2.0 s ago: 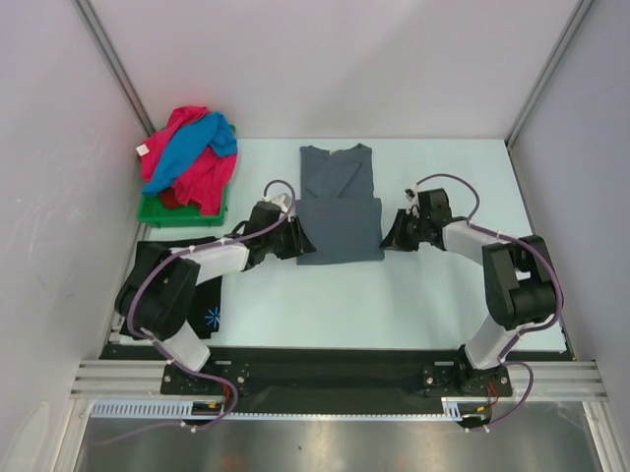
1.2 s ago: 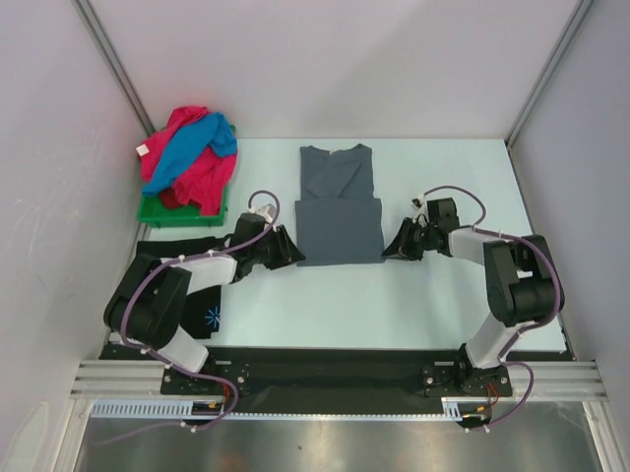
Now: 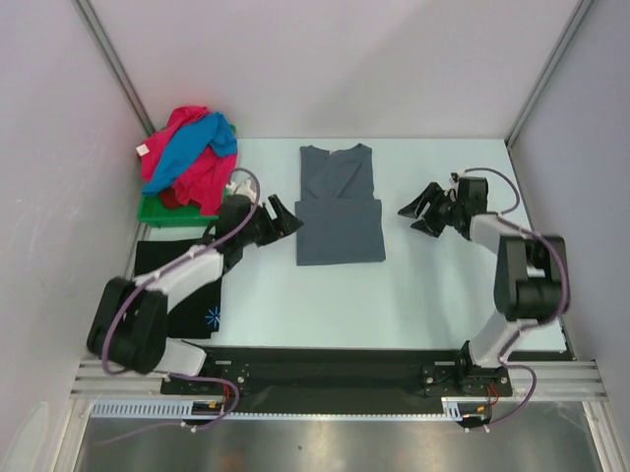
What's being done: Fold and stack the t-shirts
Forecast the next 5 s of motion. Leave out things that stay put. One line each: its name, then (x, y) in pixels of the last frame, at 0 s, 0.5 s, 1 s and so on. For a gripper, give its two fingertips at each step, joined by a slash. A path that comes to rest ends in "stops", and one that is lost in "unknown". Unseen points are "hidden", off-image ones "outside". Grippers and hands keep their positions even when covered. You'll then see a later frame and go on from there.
gray t-shirt: (339, 206) (339, 206) (339, 206) (339, 206) (339, 206) (339, 206) (338, 229) (343, 261) (344, 247) (341, 235) (342, 229)
robot's left gripper: (282, 232)/(302, 224) (279, 285)/(291, 268) (300, 271)/(304, 254) (300, 268)/(302, 255) (298, 264)/(299, 258) (297, 260)/(297, 260) (296, 282)/(296, 282) (299, 315)/(299, 315) (299, 278)/(299, 278) (297, 206)/(297, 206) (307, 192)/(307, 192)
robot's right gripper: (400, 213)/(412, 225) (381, 261)/(393, 275) (379, 252)/(387, 265) (376, 246)/(382, 259) (378, 249)/(383, 261) (378, 256)/(378, 256) (382, 275)/(382, 275) (387, 311)/(387, 311) (395, 289)/(395, 289) (383, 214)/(383, 214) (383, 200)/(383, 200)

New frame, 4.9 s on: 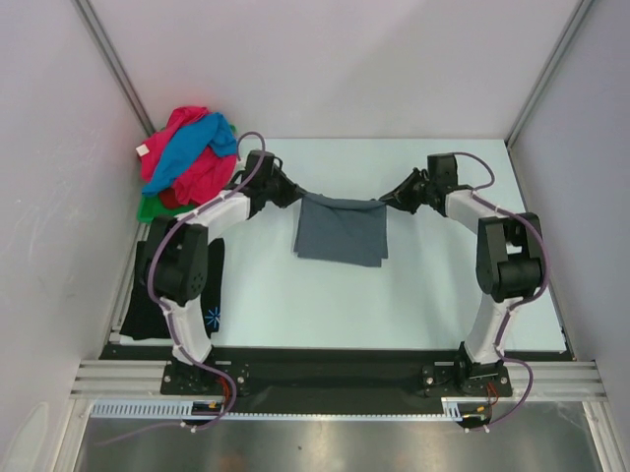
robot's left gripper: (305, 192)/(305, 192) (297, 188)/(304, 181) (325, 190)/(333, 186) (326, 191)/(332, 186) (311, 194)/(319, 189) (324, 239)/(328, 235) (322, 224)/(327, 221) (298, 233)/(309, 229) (226, 235)/(246, 219) (201, 253)/(219, 230) (217, 247)/(237, 223)
robot's right gripper: (382, 200)/(382, 200) (391, 182)/(399, 191) (368, 189)/(373, 193) (372, 191)/(373, 192) (387, 181)/(390, 184) (350, 235)/(352, 238) (363, 231)/(365, 234) (381, 246)/(390, 251) (331, 276)/(351, 258) (321, 262)/(324, 246) (323, 247)/(323, 247)

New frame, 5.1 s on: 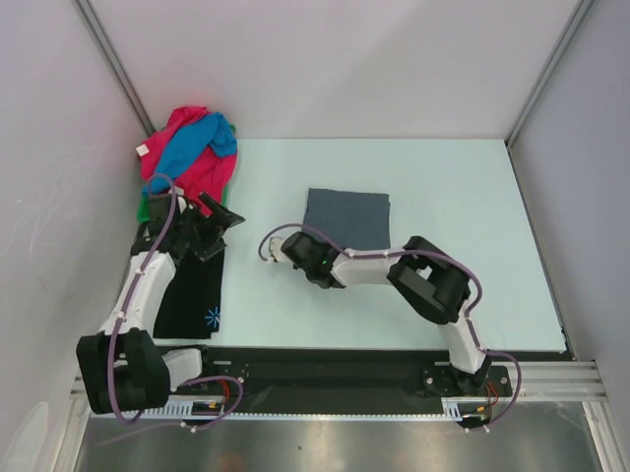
gray t-shirt: (346, 223) (354, 221) (354, 223) (354, 225) (324, 240) (278, 252) (238, 244) (212, 233) (199, 232) (194, 243) (190, 258)
robot's left gripper: (225, 244)/(242, 220) (285, 245)/(298, 222) (318, 234)/(328, 209) (326, 220)/(329, 211) (301, 217)/(301, 217) (253, 224)/(253, 224) (213, 211)/(213, 211) (189, 202)/(189, 202) (170, 200)/(170, 200) (159, 219)/(159, 219) (148, 250)/(148, 250)
robot's right gripper: (325, 244)/(325, 244) (342, 239)/(342, 239) (347, 233)/(347, 233) (349, 238)/(349, 238) (353, 253)/(365, 238) (354, 246)/(370, 231) (354, 249)/(369, 234) (354, 254)/(369, 239) (352, 255)/(367, 240) (352, 255)/(366, 239) (341, 264)/(355, 249)

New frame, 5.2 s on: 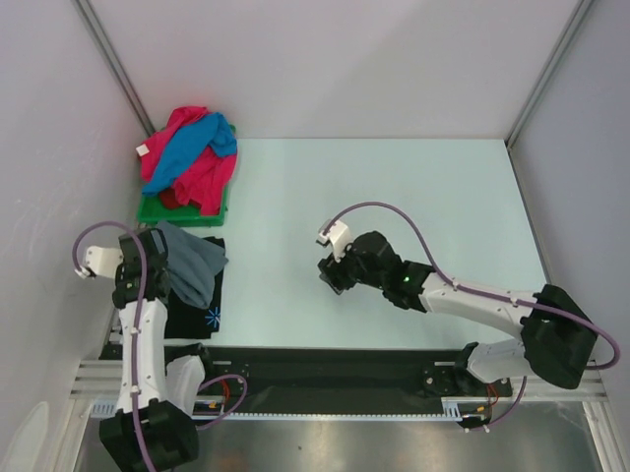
gray t-shirt: (188, 264) (185, 271) (186, 273) (186, 273) (186, 273) (186, 273) (185, 272) (185, 271) (183, 278) stops
robot's left gripper: (151, 265)/(151, 265) (150, 281)/(150, 281) (151, 285)/(151, 285) (154, 285)/(154, 285) (153, 283)/(153, 283) (153, 283)/(153, 283) (149, 287)/(149, 287) (144, 300)/(145, 291) (126, 304)/(130, 268) (249, 250)/(272, 233) (286, 278)/(290, 283)
robot's right gripper: (321, 275)/(334, 260) (293, 283)/(307, 269) (232, 255)/(244, 256) (216, 260)/(226, 262) (221, 262)/(229, 265) (222, 259)/(222, 259) (222, 238)/(222, 238) (225, 242)/(228, 242) (267, 208)/(284, 207) (331, 267)/(354, 264) (369, 283)/(378, 288)

